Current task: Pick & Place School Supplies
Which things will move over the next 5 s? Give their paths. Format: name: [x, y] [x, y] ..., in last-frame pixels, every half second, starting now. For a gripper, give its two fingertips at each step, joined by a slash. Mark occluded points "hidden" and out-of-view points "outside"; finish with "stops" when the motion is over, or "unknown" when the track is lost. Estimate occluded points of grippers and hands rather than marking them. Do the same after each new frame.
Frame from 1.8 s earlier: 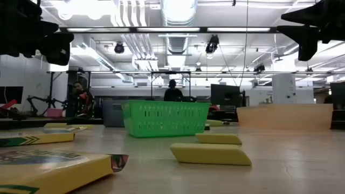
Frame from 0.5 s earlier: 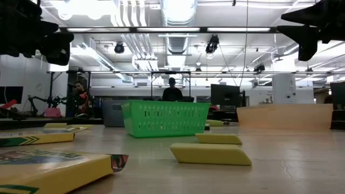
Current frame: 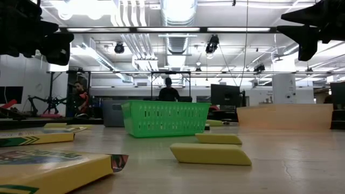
robot's left gripper: [72, 48]/[57, 41] [72, 48]/[57, 41] [72, 48]/[57, 41] [72, 48]/[57, 41] [72, 48]/[57, 41] [72, 48]/[57, 41] [72, 48]/[57, 41] [72, 48]/[57, 41] [72, 48]/[57, 41] [72, 50]/[58, 41] [70, 36]/[60, 25]

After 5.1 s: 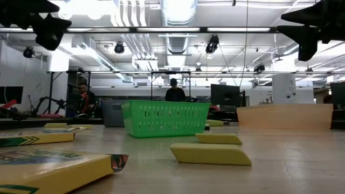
robot's left gripper: [72, 33]/[61, 20] [81, 41]/[72, 18] [85, 49]/[79, 22] [81, 67]/[78, 42] [74, 86]/[70, 56] [72, 114]/[74, 91] [76, 128]/[78, 107] [81, 135]/[81, 113] [68, 136]/[65, 112] [64, 136]/[60, 118] [58, 151]/[55, 137]

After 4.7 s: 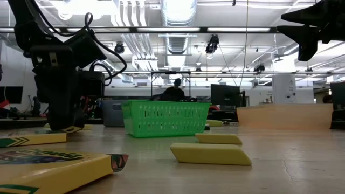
yellow crayon box: [30, 137] [29, 137] [29, 136] [29, 136] [34, 135] [45, 124] [67, 110] [88, 88] [97, 65] [116, 49] [135, 53]
robot's left gripper: [63, 140]/[60, 124] [59, 152]/[56, 139] [58, 147]/[58, 144] [59, 145]/[59, 145] [75, 122]/[75, 122] [86, 101]/[86, 101] [91, 76]/[91, 76] [94, 54]/[94, 54] [98, 25]/[98, 25] [114, 19]/[114, 19] [130, 33]/[130, 33]

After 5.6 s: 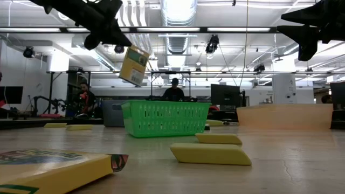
yellow crayon box: [134, 66] [131, 77] [129, 90] [129, 101] hidden hidden hidden hidden hidden hidden hidden
robot's left gripper: [127, 44]/[127, 44] [120, 57]/[120, 57] [128, 74]/[128, 74] [129, 90]/[129, 90] [127, 101]/[127, 101] [124, 105]/[125, 105] [122, 106]/[125, 104] [124, 104]/[128, 103] [130, 92]/[135, 89] [130, 58]/[136, 52] [120, 54]/[125, 43]

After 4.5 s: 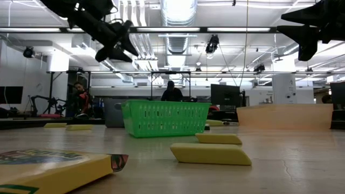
robot's left gripper: [130, 58]/[136, 52] [120, 54]/[125, 43] [110, 42]/[114, 29] [95, 32]/[102, 12] [108, 34]/[103, 6] [90, 92]/[67, 78] [89, 124]/[61, 105] [89, 131]/[57, 107] [95, 152]/[64, 135] [94, 152]/[64, 134] [126, 128]/[99, 110]

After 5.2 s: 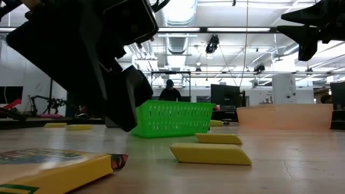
yellow crayon box: [47, 170] [47, 170] [47, 170] [44, 171] [41, 172] [38, 171] [35, 154] [35, 156] [35, 157] [39, 161] [40, 140]
robot's left gripper: [130, 120]/[100, 99] [134, 138]/[102, 122] [127, 159]/[96, 147] [104, 166]/[67, 151] [100, 168]/[63, 154] [88, 169]/[75, 165] [81, 169]/[80, 168] [83, 169]/[83, 169] [87, 159]/[87, 159] [98, 133]/[98, 133] [108, 109]/[108, 109]

